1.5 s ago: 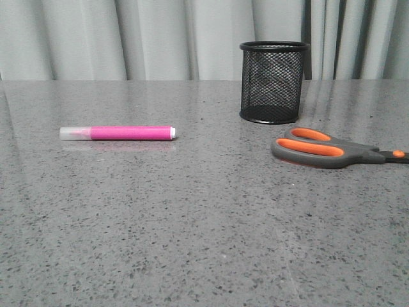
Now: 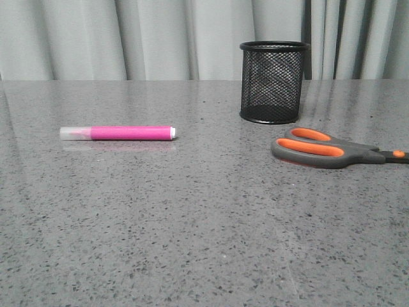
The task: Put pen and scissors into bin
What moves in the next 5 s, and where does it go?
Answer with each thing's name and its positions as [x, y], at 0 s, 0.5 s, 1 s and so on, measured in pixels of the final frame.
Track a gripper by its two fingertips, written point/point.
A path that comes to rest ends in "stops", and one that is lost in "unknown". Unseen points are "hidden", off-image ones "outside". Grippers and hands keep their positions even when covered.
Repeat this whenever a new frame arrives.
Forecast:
pink pen: [118, 133] [118, 133] [118, 133] [118, 133] [118, 133] [118, 133] [115, 133] hidden [257, 6] [265, 28] [279, 60]
robot's left gripper: outside outside outside outside [82, 48]/[88, 58] [142, 120]/[138, 135] [140, 135]/[136, 142] [201, 1]/[202, 1] outside [295, 1]/outside [289, 8]/[313, 3]

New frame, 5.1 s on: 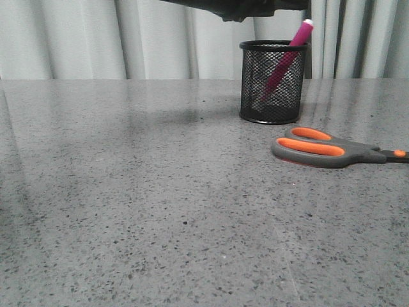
grey and orange scissors: [358, 151] [358, 151] [358, 151] [358, 151] [358, 151] [356, 150] [356, 113] [363, 37] [333, 6] [293, 12] [265, 21]
robot's left gripper: [288, 7]/[314, 2] outside outside outside outside stops
robot's right gripper: outside outside [408, 48]/outside [399, 147]/[400, 125] [373, 165]/[373, 141] [362, 168]/[362, 153] [361, 151]/[361, 142] outside outside outside [249, 9]/[260, 10]

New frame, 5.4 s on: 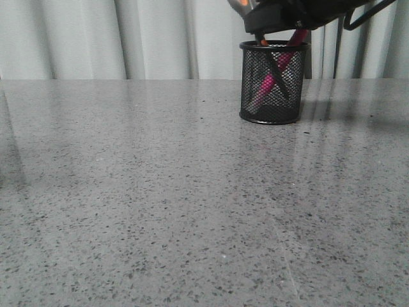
black mesh bin: [273, 82] [274, 84] [278, 84] [278, 84] [278, 84] [283, 84] stops
robot's right gripper: [249, 28]/[259, 29] [251, 36]/[261, 37] [248, 37]/[261, 38] [247, 37]/[262, 38] [244, 35]/[258, 36] [254, 27]/[272, 30] [252, 14]/[270, 19] outside outside stops

